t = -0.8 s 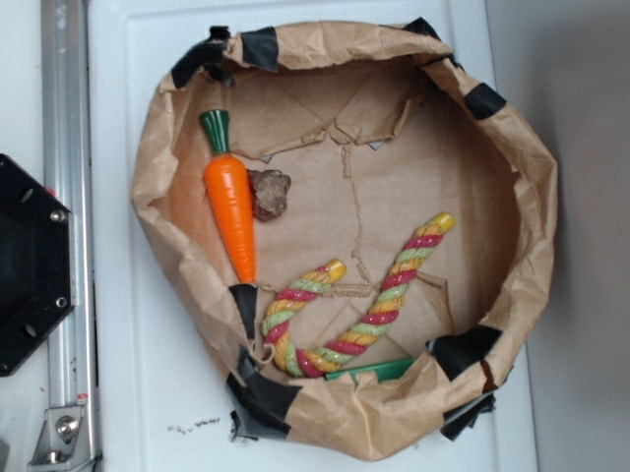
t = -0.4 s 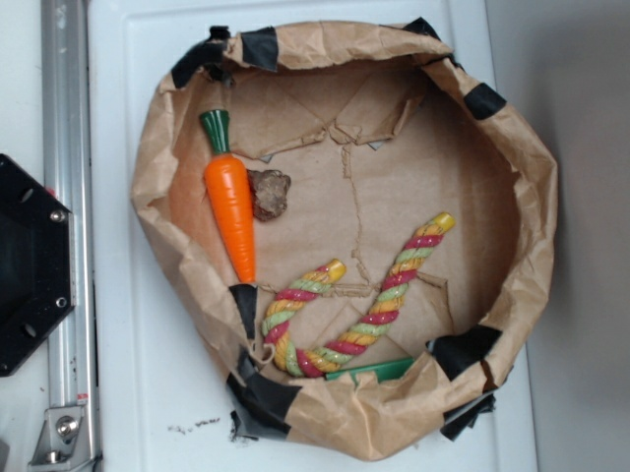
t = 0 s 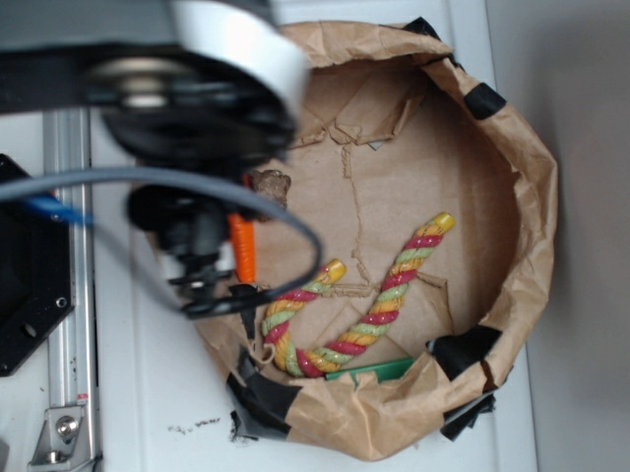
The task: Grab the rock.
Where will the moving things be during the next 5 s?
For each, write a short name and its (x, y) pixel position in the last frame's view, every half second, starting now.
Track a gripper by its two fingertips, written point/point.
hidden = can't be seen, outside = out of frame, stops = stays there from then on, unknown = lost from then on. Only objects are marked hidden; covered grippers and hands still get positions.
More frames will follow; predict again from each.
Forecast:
orange toy carrot: (229, 200) (229, 200) (229, 200) (229, 200) (231, 200) (233, 200) (233, 200) (232, 200) (229, 201) (227, 202) (242, 201)
robot's right gripper: (184, 126)/(200, 246) (323, 147)/(332, 240) (281, 173)/(279, 257) (287, 174)/(288, 226) (302, 164)/(306, 213) (305, 155)/(312, 222) (295, 151)/(302, 231) (272, 148)/(281, 230) (278, 163)/(284, 225) (277, 162)/(283, 223) (295, 140)/(308, 212)

